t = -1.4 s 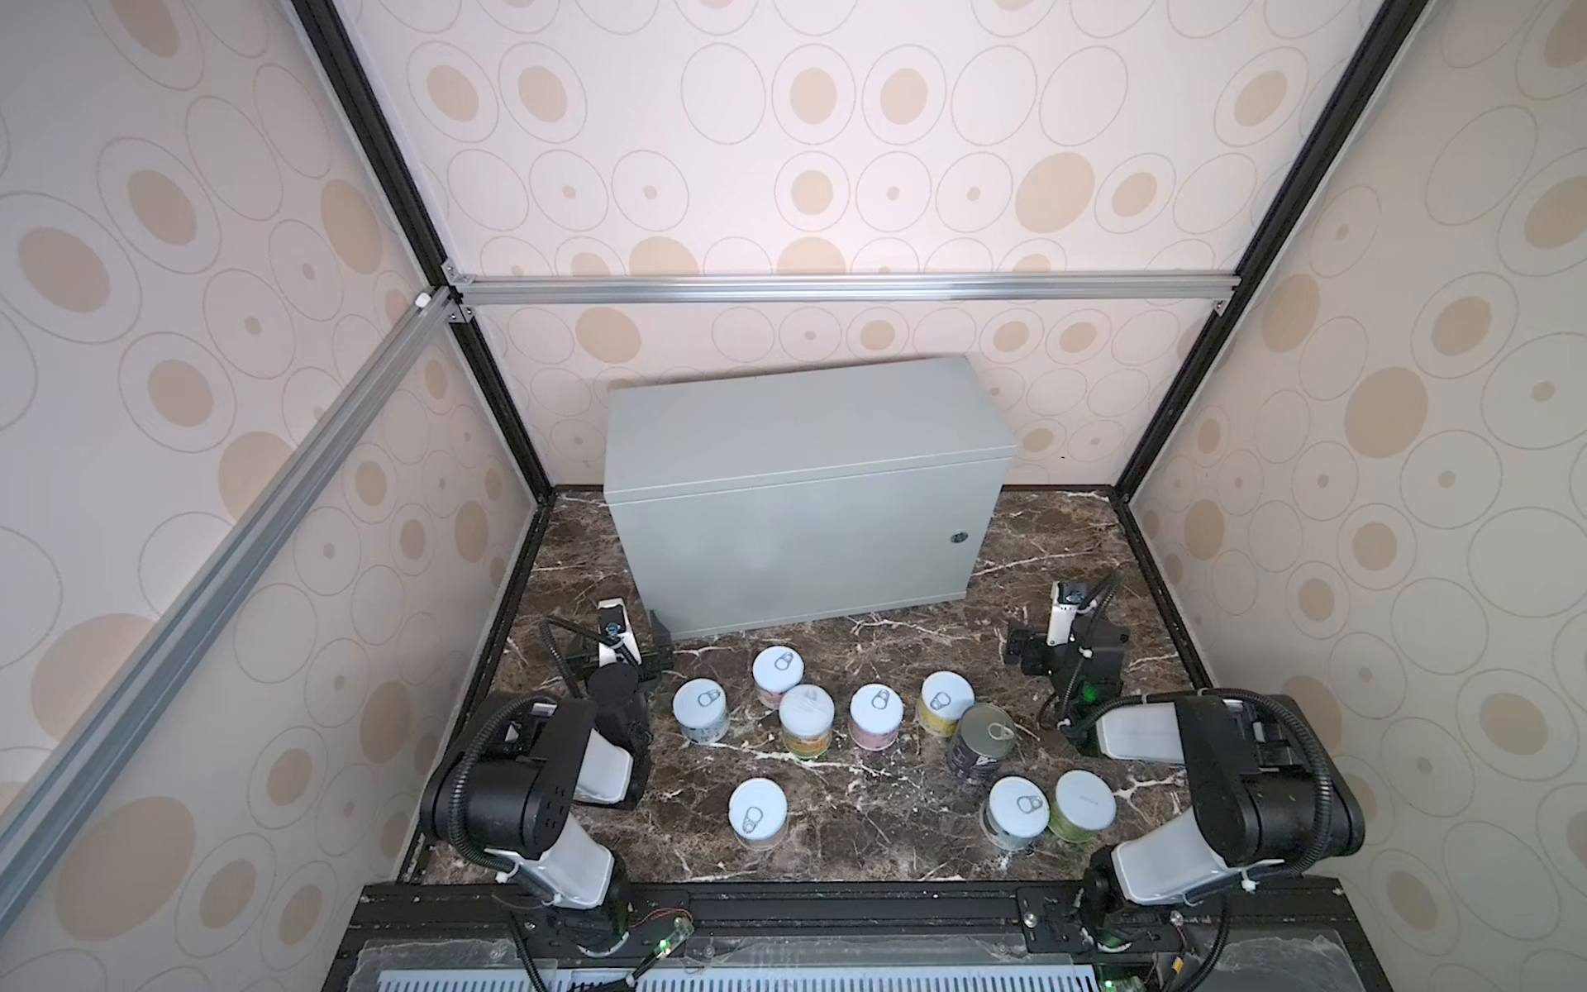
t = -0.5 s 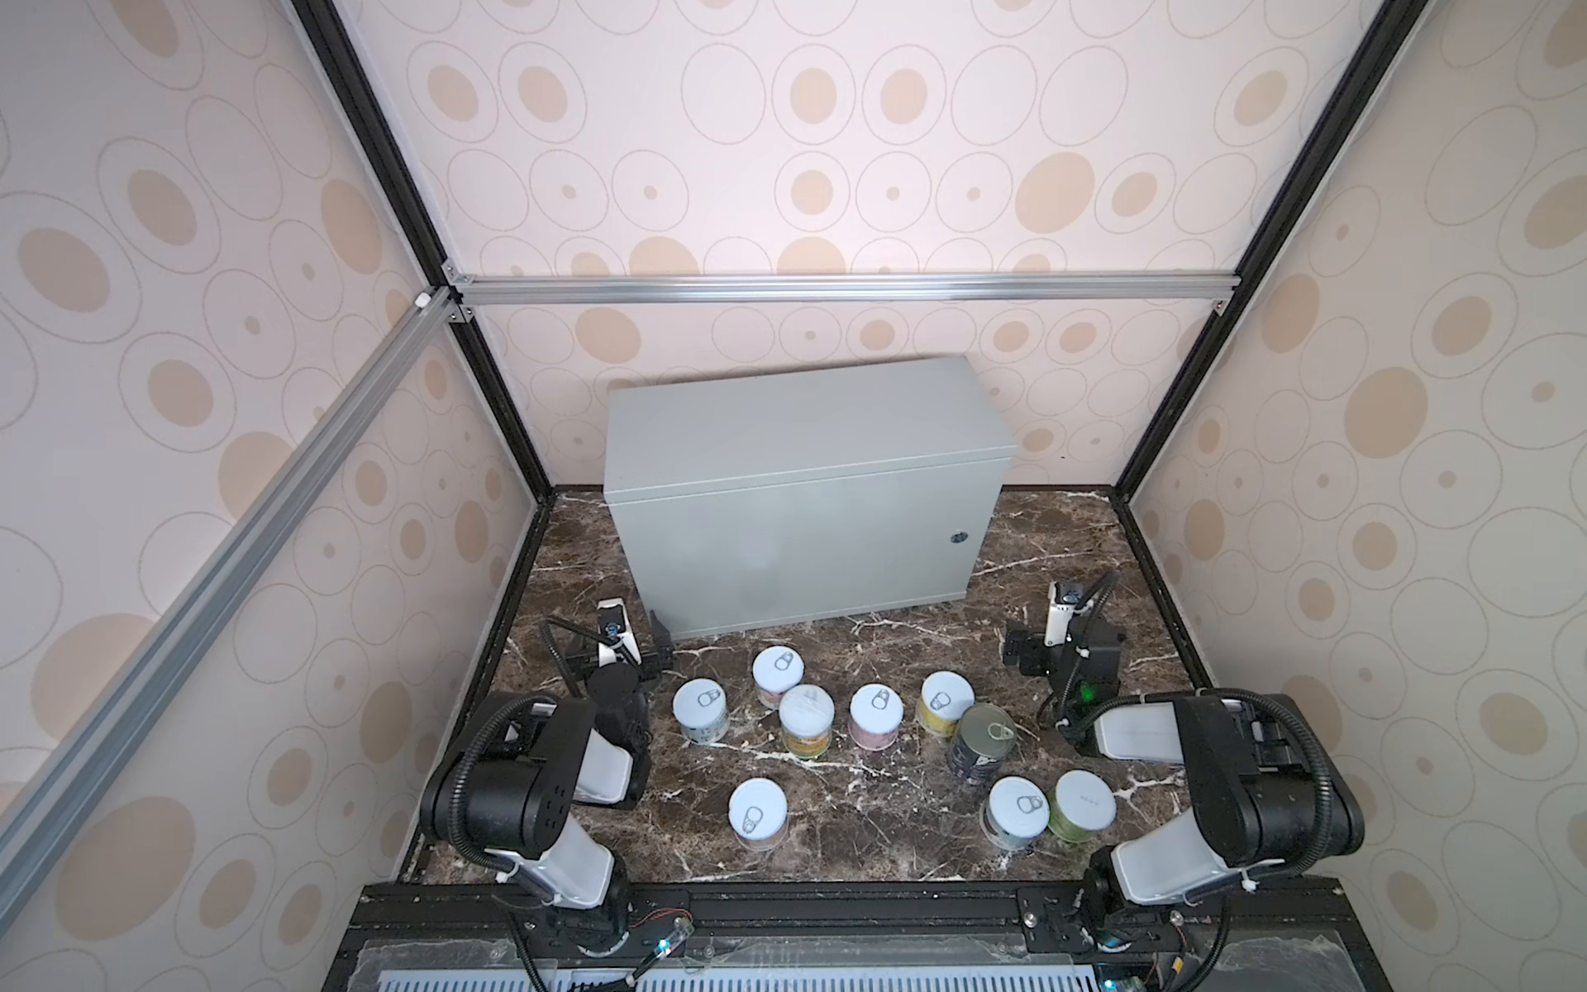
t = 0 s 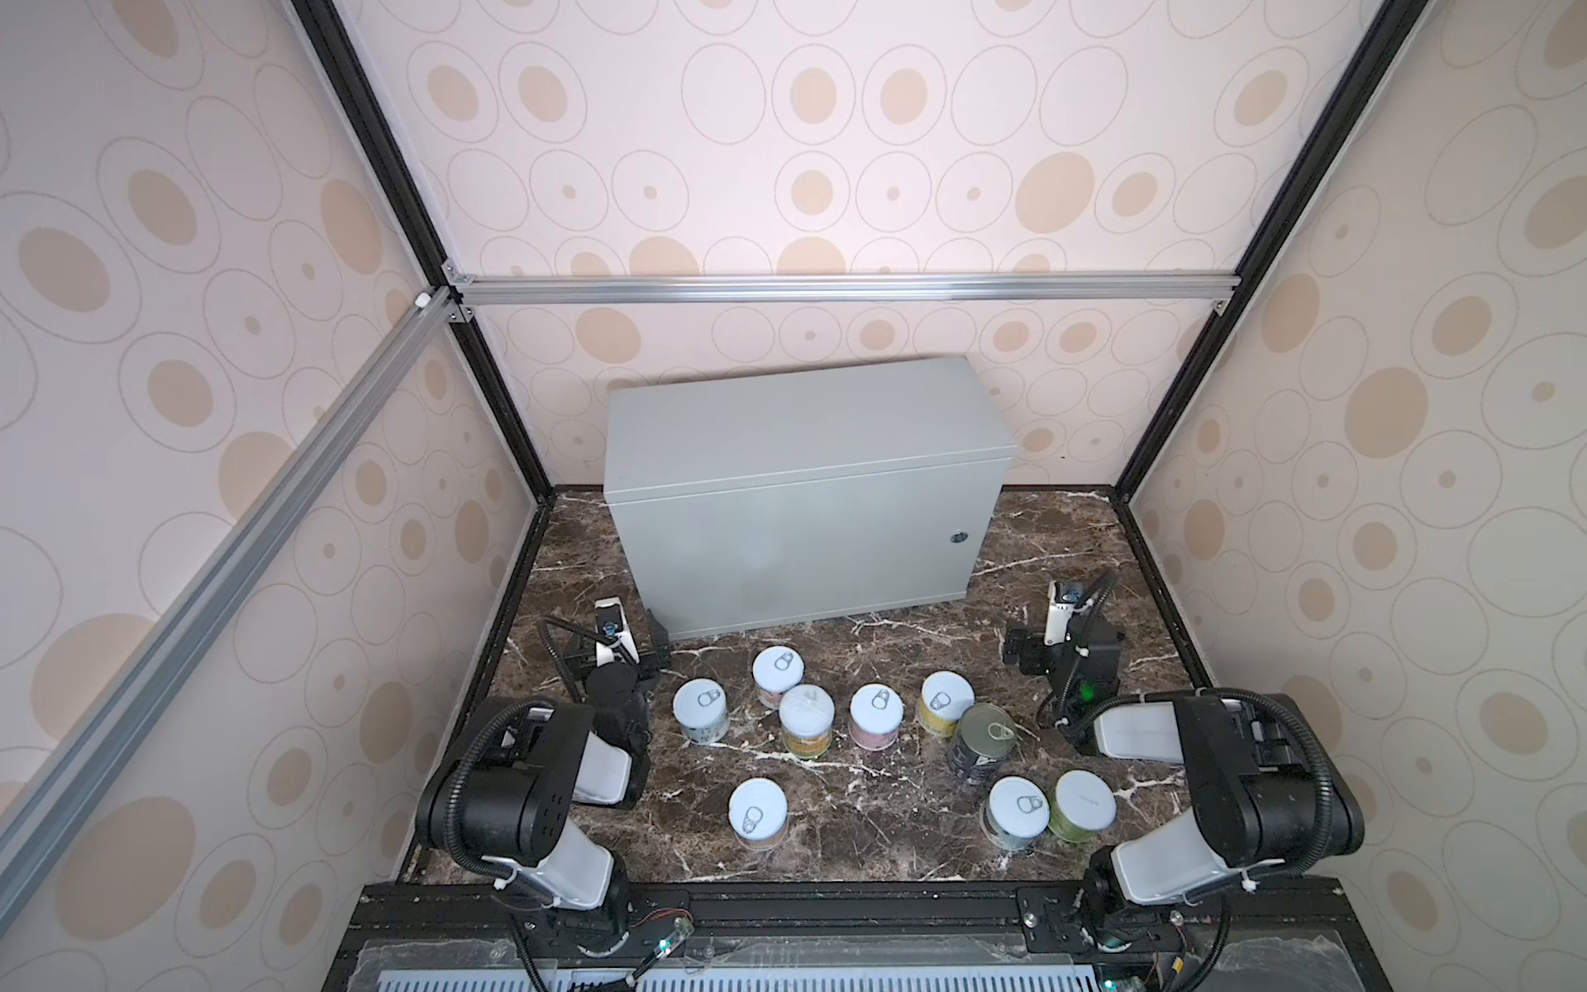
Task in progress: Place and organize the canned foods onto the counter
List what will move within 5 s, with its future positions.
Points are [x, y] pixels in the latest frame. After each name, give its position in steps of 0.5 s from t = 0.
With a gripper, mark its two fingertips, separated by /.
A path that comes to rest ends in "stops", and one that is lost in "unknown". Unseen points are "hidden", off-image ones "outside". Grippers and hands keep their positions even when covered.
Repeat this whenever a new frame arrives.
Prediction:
robot's left gripper: [578, 626]/[644, 613] [571, 584]/[636, 560] [587, 625]/[657, 596] [690, 636]/[755, 646] [739, 622]/[796, 642] [776, 618]/[833, 643] [821, 599]/[877, 633] [835, 599]/[888, 638] [841, 600]/[891, 645] [844, 602]/[893, 649] [831, 608]/[881, 655]
robot's right gripper: [1016, 621]/[1076, 621] [1016, 621]/[1076, 621] [1016, 621]/[1076, 621] [1039, 568]/[1107, 580] [972, 693]/[1041, 694] [946, 734]/[1013, 732] [936, 744]/[1002, 739] [938, 747]/[988, 741] [932, 749]/[982, 742] [929, 747]/[978, 736] [921, 749]/[967, 734]

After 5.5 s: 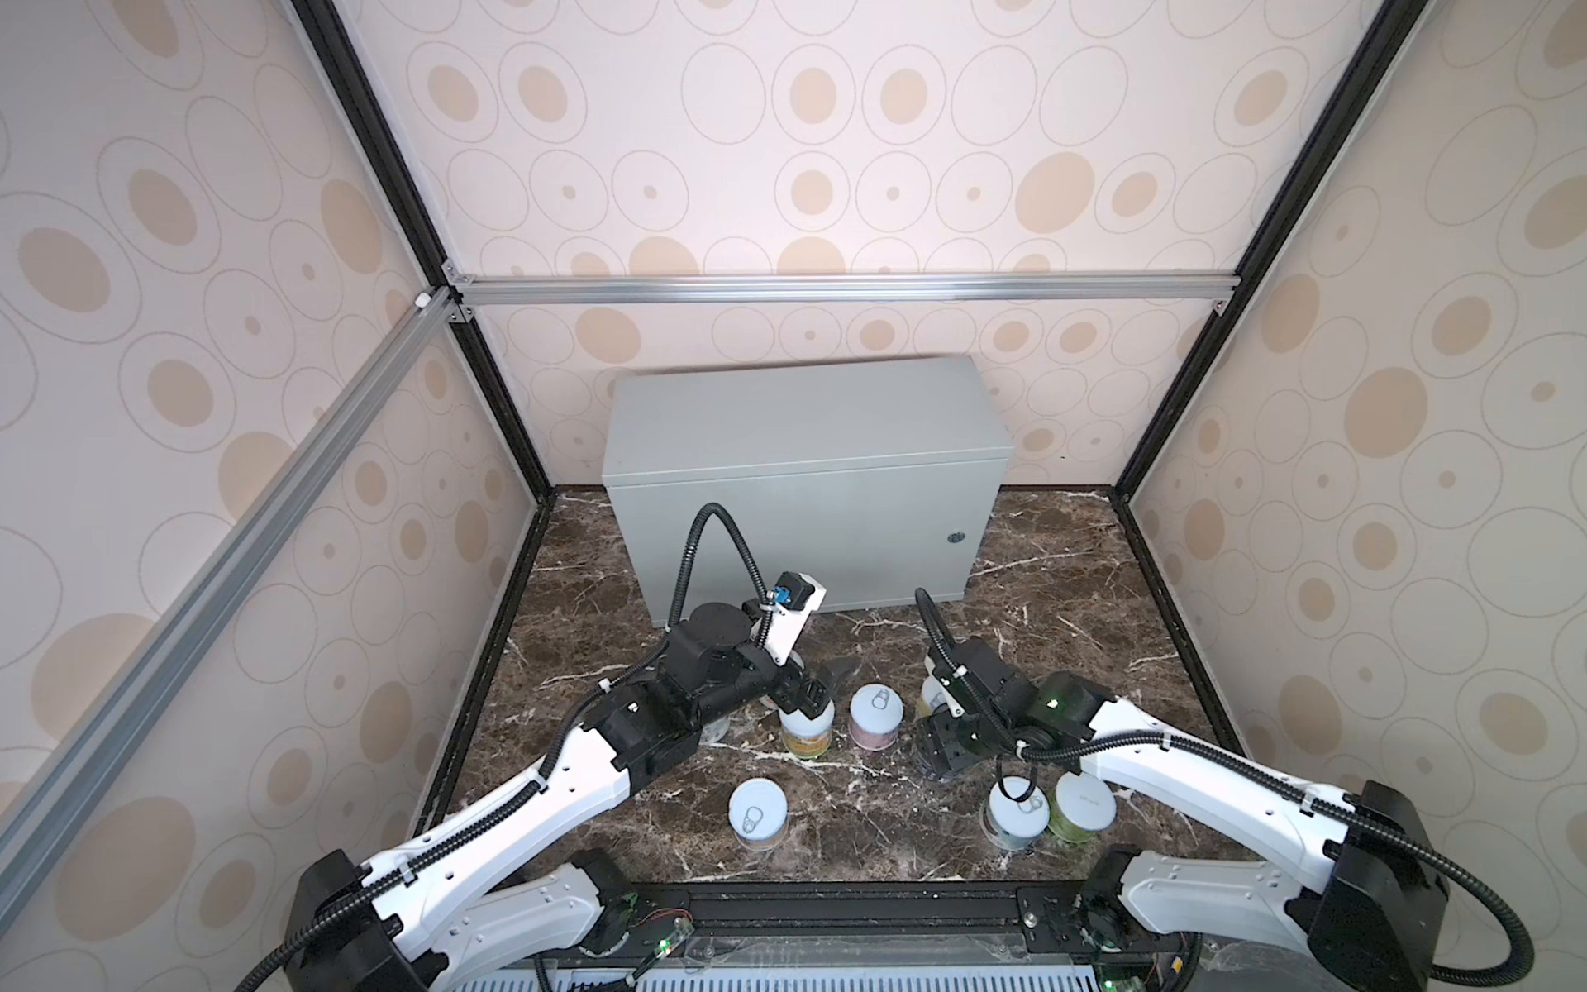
dark blue can: [967, 742] [955, 727] [925, 709] [923, 709] [923, 706] [923, 702] [920, 702] [903, 702] [890, 682] [823, 503] [743, 412]
robot's left gripper: [802, 613]/[856, 660] [832, 642]/[872, 702] [882, 668]/[912, 745] [913, 670]/[944, 748] [918, 656]/[953, 726] [915, 651]/[949, 708] [910, 657]/[942, 713] [881, 676]/[912, 731] [863, 648]/[897, 702] [805, 444]/[859, 483] [688, 390]/[740, 407]
robot's right gripper: [920, 748]/[966, 732] [924, 730]/[969, 707] [908, 710]/[951, 682] [901, 712]/[942, 684] [898, 706]/[941, 680] [895, 698]/[938, 674] [888, 698]/[940, 670] [925, 655]/[984, 632] [976, 640]/[1039, 612] [969, 684]/[1023, 641] [961, 709]/[1003, 650]

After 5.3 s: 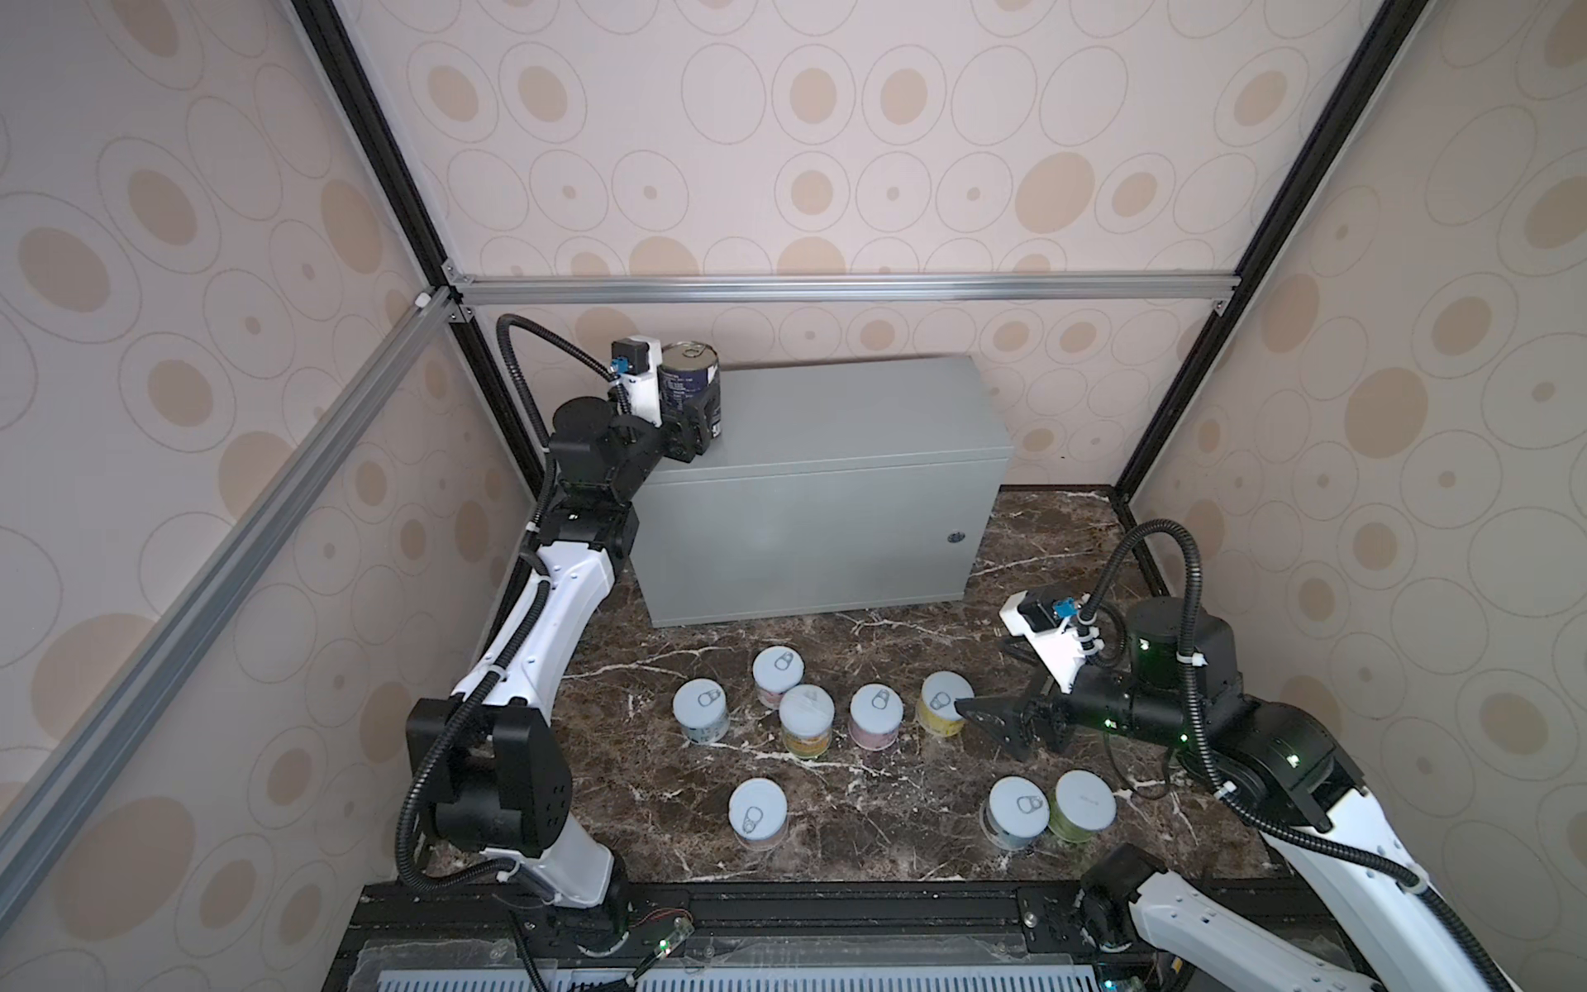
dark blue can: [689, 392] [670, 377] [650, 372] stops
orange can with white lid: [806, 722] [806, 722] [806, 722] [806, 722] [806, 722] [806, 722] [806, 722] [806, 722] [806, 721] [812, 708] [828, 684]
robot's left gripper: [661, 373]/[711, 385] [639, 359]/[688, 369] [618, 355]/[667, 364] [606, 346]/[671, 359] [554, 340]/[634, 351] [544, 491]/[628, 496] [586, 593]/[657, 589] [591, 590]/[660, 587] [603, 579]/[668, 576] [651, 577]/[708, 587] [758, 606]/[799, 654]
robot's right gripper: [952, 713]/[991, 654] [941, 710]/[977, 650] [932, 704]/[968, 647] [932, 704]/[967, 648] [924, 704]/[961, 653] [889, 734]/[935, 695] [826, 737]/[874, 703] [783, 717]/[832, 682] [782, 733]/[827, 696] [793, 729]/[828, 696] [816, 668]/[851, 633]

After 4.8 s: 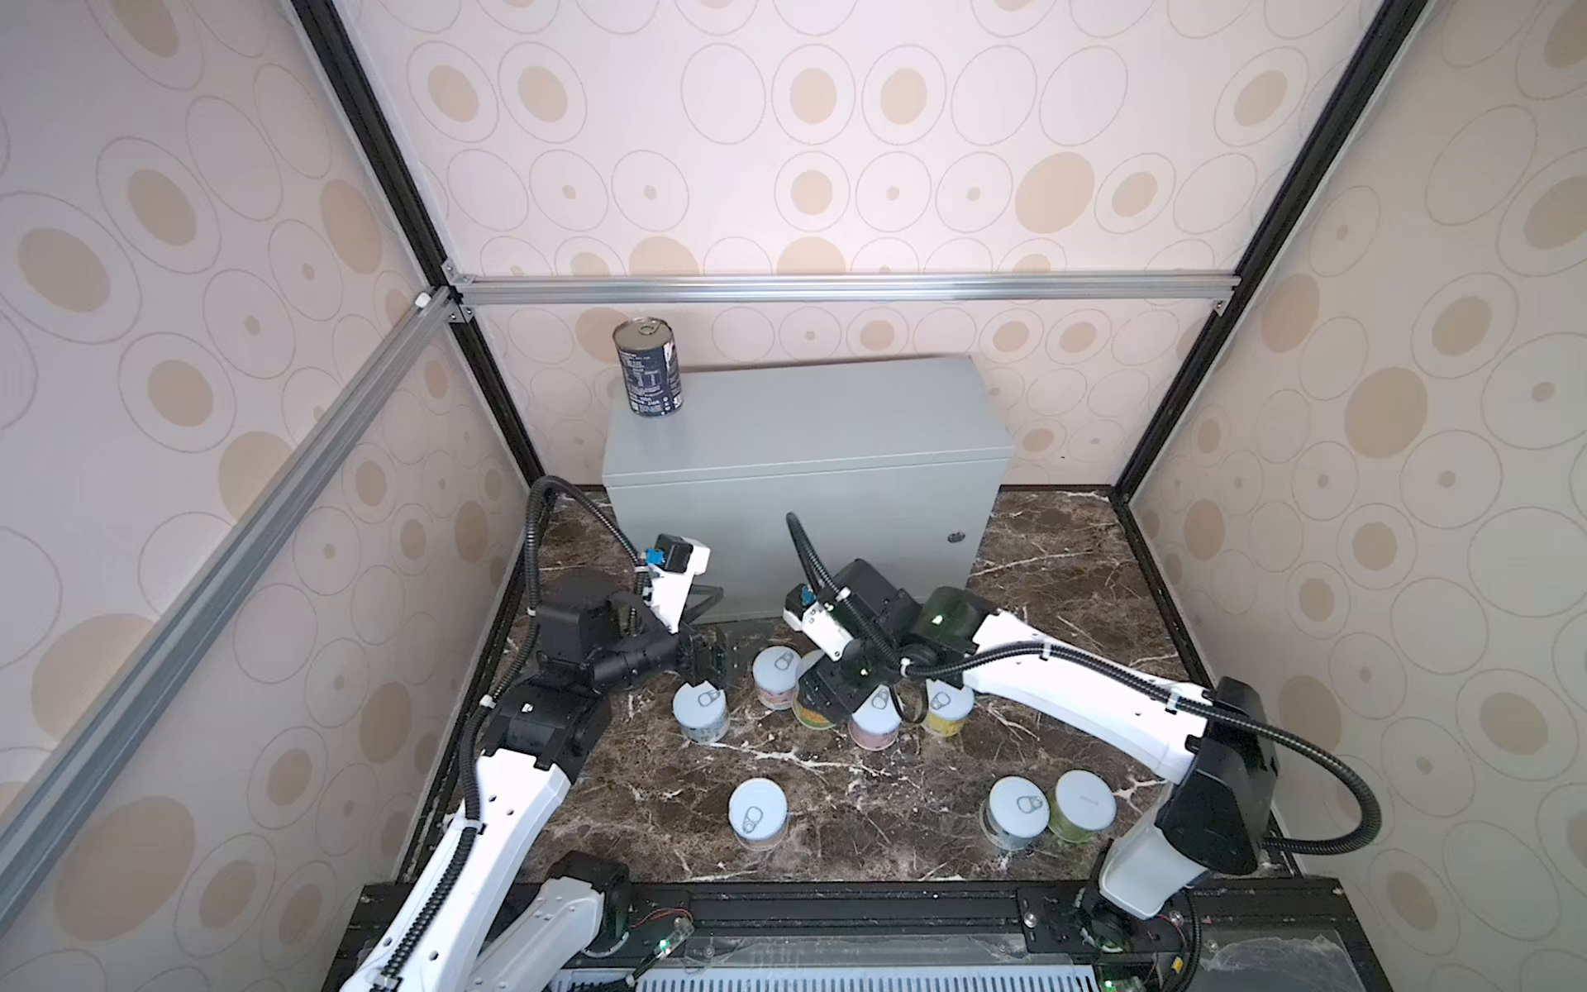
orange can with white lid: [821, 692] [839, 672] [858, 653] [865, 637] [849, 611] [768, 528] [688, 455] [654, 430] [650, 414] stops
robot's left gripper: [723, 594]/[770, 628] [808, 620]/[846, 680] [851, 625]/[886, 683] [859, 621]/[890, 671] [839, 612]/[873, 660] [745, 522]/[790, 558] [660, 445]/[712, 467] [628, 428]/[677, 442] [626, 410]/[673, 425] stops
robot's right gripper: [801, 701]/[836, 666] [844, 659]/[878, 625] [854, 663]/[888, 629] [853, 655]/[888, 620] [892, 599]/[943, 566] [929, 627]/[980, 584] [932, 661]/[976, 611] [930, 677]/[968, 620] stops

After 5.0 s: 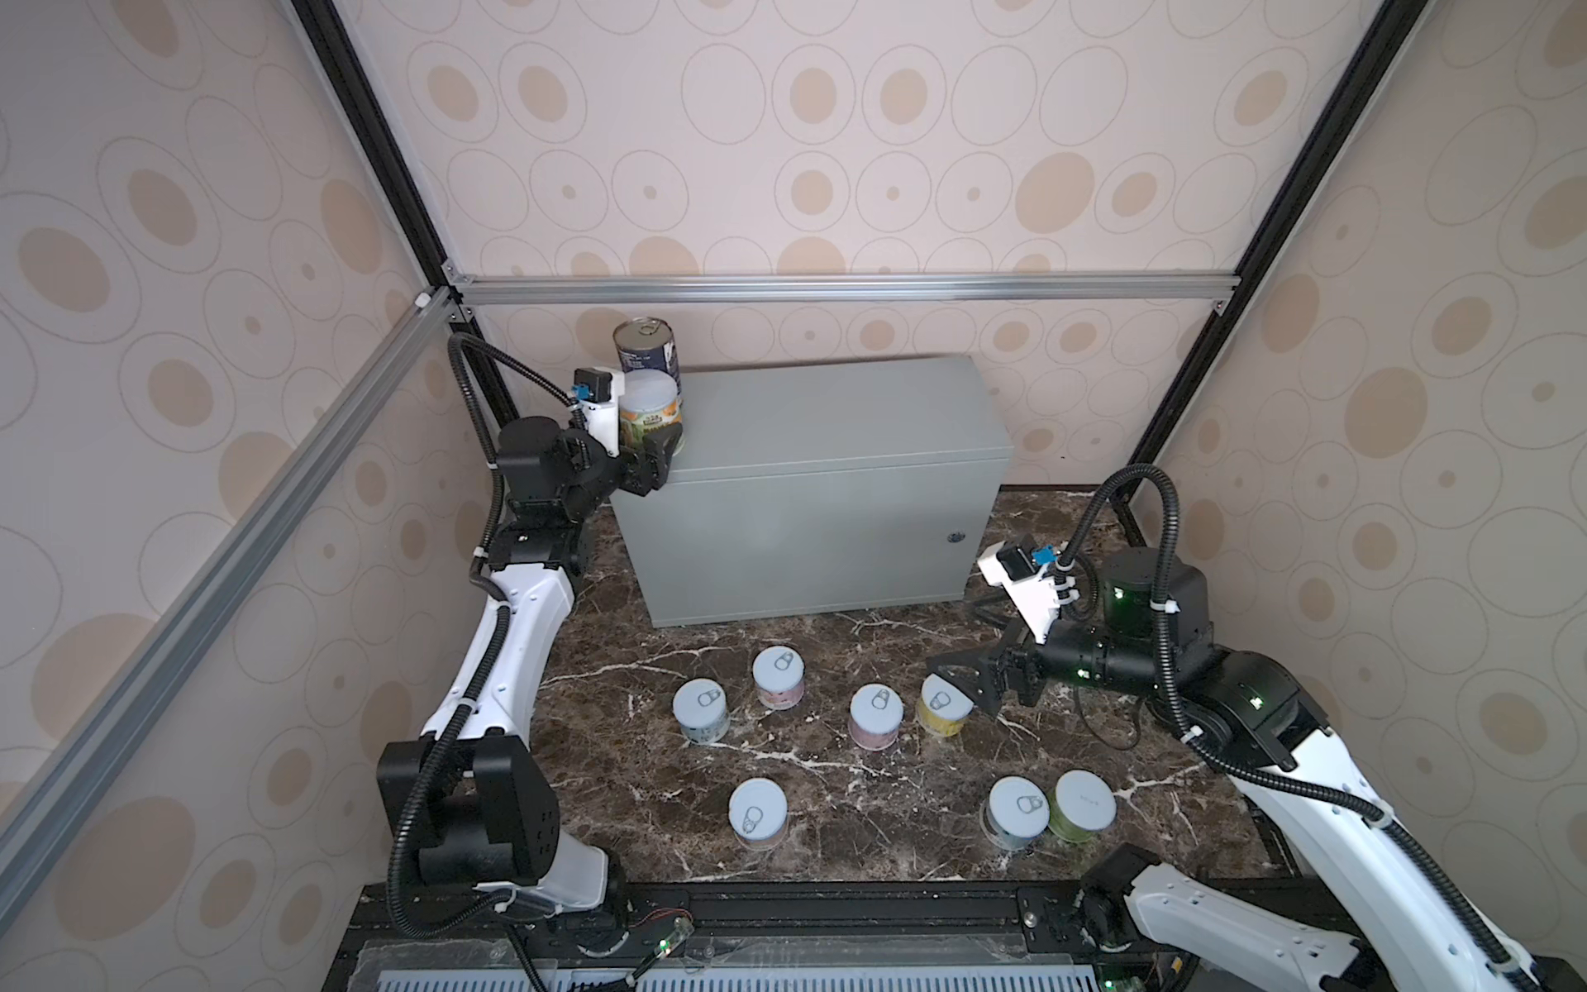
small pink can: [779, 677] [779, 677] [779, 677] [779, 677] [779, 677] [784, 674] [796, 665] [838, 618] [831, 461] [801, 434] [793, 431]
robot's left gripper: [625, 410]/[673, 425] [613, 402]/[678, 423] [570, 390]/[649, 412] [539, 471]/[624, 478] [551, 540]/[632, 541] [563, 546]/[641, 548] [608, 540]/[677, 555] [697, 555]/[750, 591] [658, 558]/[723, 584] [637, 557]/[707, 578] [640, 564]/[709, 584]
robot's right gripper: [924, 671]/[961, 617] [924, 672]/[961, 618] [904, 676]/[945, 631] [823, 706]/[869, 669] [772, 712]/[821, 682] [753, 684]/[797, 660] [768, 686]/[806, 662] [814, 631]/[852, 600] [802, 472]/[847, 444] [772, 436]/[818, 412] [749, 421]/[798, 397]

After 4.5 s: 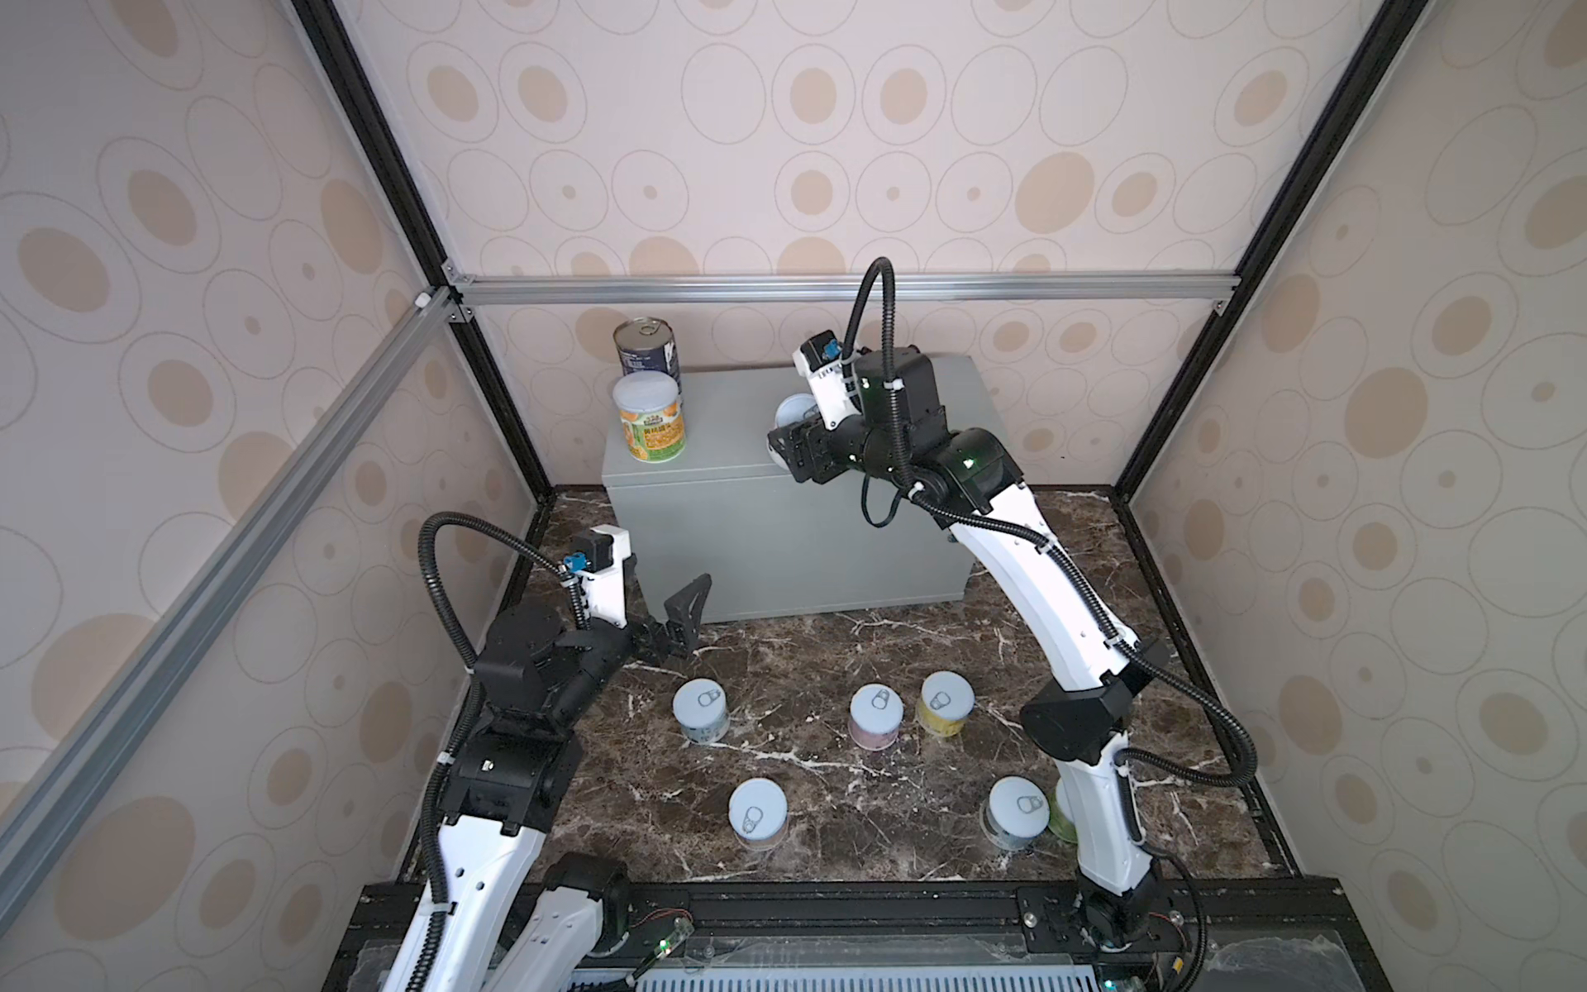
small pink can: [801, 434] [793, 430] [785, 427] [778, 424] [768, 421] [743, 407] [728, 396] [721, 389] stops
robot's right gripper: [770, 435]/[816, 410] [748, 423]/[798, 399] [738, 441]/[793, 415] [752, 454]/[807, 426] [754, 432]/[792, 412] [730, 417]/[764, 398] [717, 406]/[752, 389] [718, 401]/[746, 387] [722, 398]/[745, 387] [724, 401]/[746, 390] [750, 460]/[797, 424]

